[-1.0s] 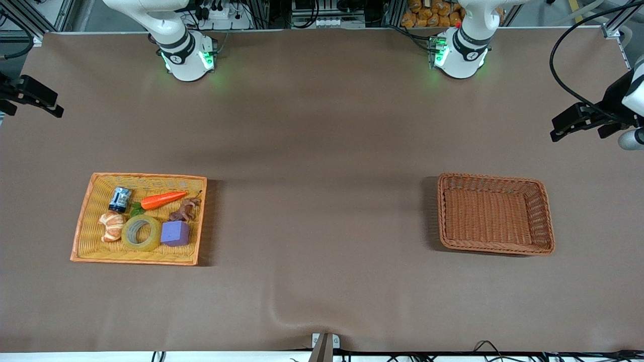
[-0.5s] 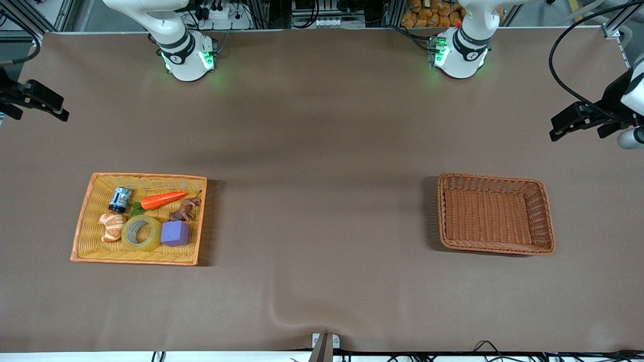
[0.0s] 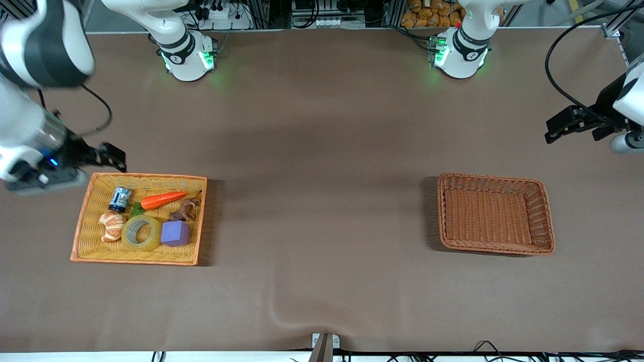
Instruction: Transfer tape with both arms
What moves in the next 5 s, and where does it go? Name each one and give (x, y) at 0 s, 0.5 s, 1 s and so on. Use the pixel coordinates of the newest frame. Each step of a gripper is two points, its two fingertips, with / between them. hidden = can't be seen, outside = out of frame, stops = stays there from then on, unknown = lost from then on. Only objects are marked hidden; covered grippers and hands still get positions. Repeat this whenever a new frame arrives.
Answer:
yellow tape roll: (142, 233) (142, 233) (142, 233) (141, 233) (139, 233) (149, 220) (286, 191) (337, 192) stops
robot's left gripper: (548, 141)/(592, 137) (532, 153)/(574, 151) (463, 179)/(499, 177) (455, 187)/(491, 185) (443, 194)/(478, 191) (444, 196)/(478, 193) (436, 202)/(469, 197) (436, 209)/(467, 202) (419, 209)/(449, 203) (353, 191)/(382, 186) (334, 187)/(360, 182)
robot's right gripper: (86, 177)/(124, 170) (134, 224)/(155, 202) (142, 236)/(160, 213) (149, 232)/(158, 221) (145, 224)/(149, 218) (157, 205)/(162, 200) (292, 188)/(298, 185) (348, 188)/(355, 186) (280, 194)/(311, 187) (128, 182)/(167, 173) (15, 130)/(59, 125)

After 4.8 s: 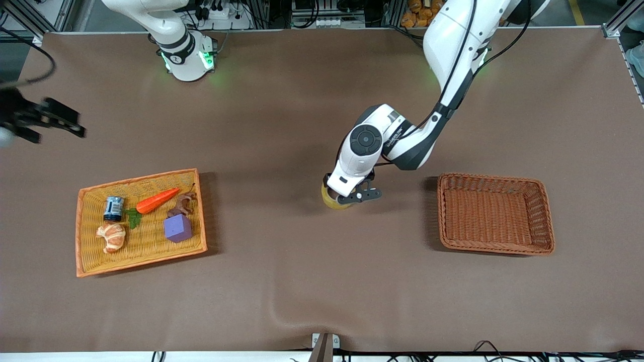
yellow tape roll: (338, 191) (338, 191) (338, 190) (391, 216) (486, 222) (494, 210) stops
robot's left gripper: (333, 186)/(359, 182) (338, 187)/(362, 183) (348, 187)/(354, 185) (403, 211)/(409, 209) (505, 219)/(511, 218) (509, 209)/(517, 208) (533, 215)/(564, 214) (553, 161)/(597, 160) (556, 143)/(601, 141) (556, 141)/(602, 140) (558, 137)/(603, 136)
robot's right gripper: (41, 140)/(83, 134) outside/(36, 104) (4, 109)/(47, 107) (4, 114)/(47, 113) (7, 117)/(49, 116) (8, 124)/(50, 123) (11, 126)/(53, 125) stops

